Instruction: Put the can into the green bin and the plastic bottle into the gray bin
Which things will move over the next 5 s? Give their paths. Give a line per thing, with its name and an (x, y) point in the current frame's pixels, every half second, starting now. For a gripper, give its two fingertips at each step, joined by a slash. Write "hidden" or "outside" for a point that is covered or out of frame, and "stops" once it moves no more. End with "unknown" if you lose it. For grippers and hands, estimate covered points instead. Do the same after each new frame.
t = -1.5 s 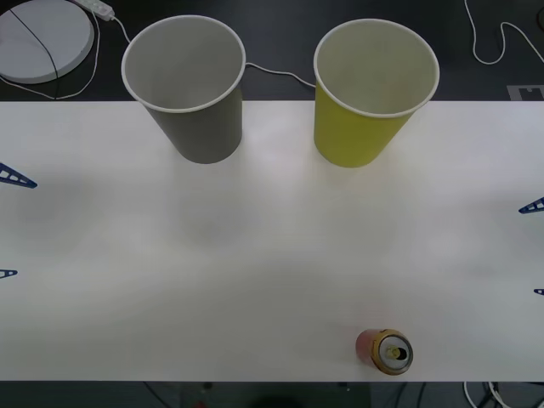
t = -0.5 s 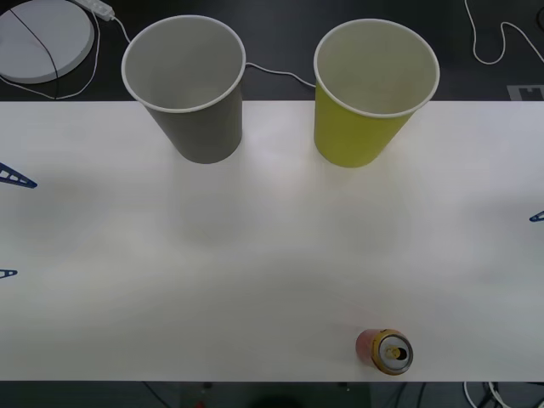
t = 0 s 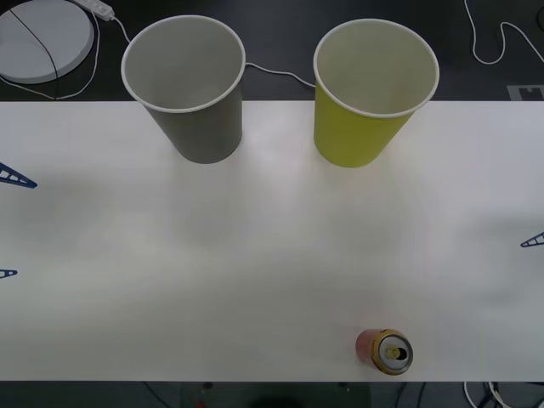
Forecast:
red and gold soda can: (384, 351) (384, 351) (384, 351) (384, 351) (384, 351) (384, 351) (384, 351) (384, 351) (387, 348) (398, 337) (423, 312)
robot's right gripper: outside/(525, 248) (541, 345)/(516, 273) (521, 370)/(498, 299) (479, 381)/(464, 313) (440, 384)/(430, 318) (406, 389)/(399, 321) (378, 391)/(374, 323) (369, 385)/(367, 322) (368, 361)/(367, 344) (378, 350)/(377, 333) (403, 323)/(400, 307)

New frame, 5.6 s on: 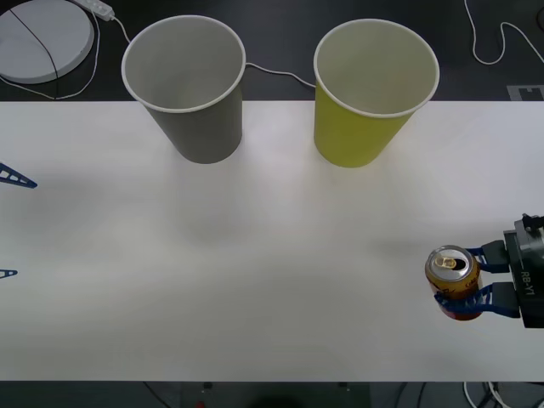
red and gold soda can: (454, 283) (491, 252) (520, 202) (540, 148) (511, 77) (474, 35) (432, 20) (399, 25) (360, 100) hidden hidden
robot's right gripper: (433, 290)/(432, 274) (464, 258)/(464, 243) (492, 205)/(496, 194) (519, 158)/(526, 148) (478, 86)/(486, 76) (443, 44)/(452, 33) (401, 32)/(409, 21) (375, 38)/(387, 21) (374, 50)/(404, 4) (420, 54)/(440, 5) (468, 92)/(473, 32)

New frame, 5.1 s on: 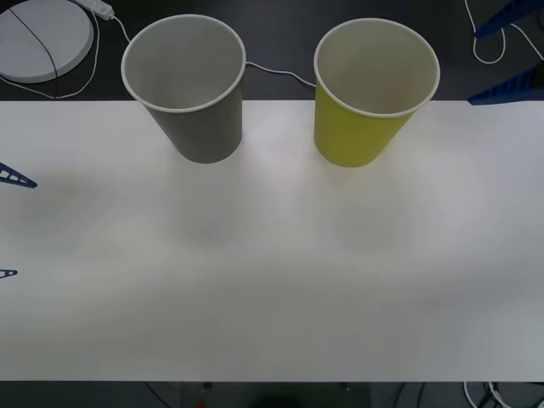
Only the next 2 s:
robot's right gripper: (473, 99)/(478, 39) (505, 173)/(504, 104) (534, 224)/(525, 149) outside/(542, 182) outside

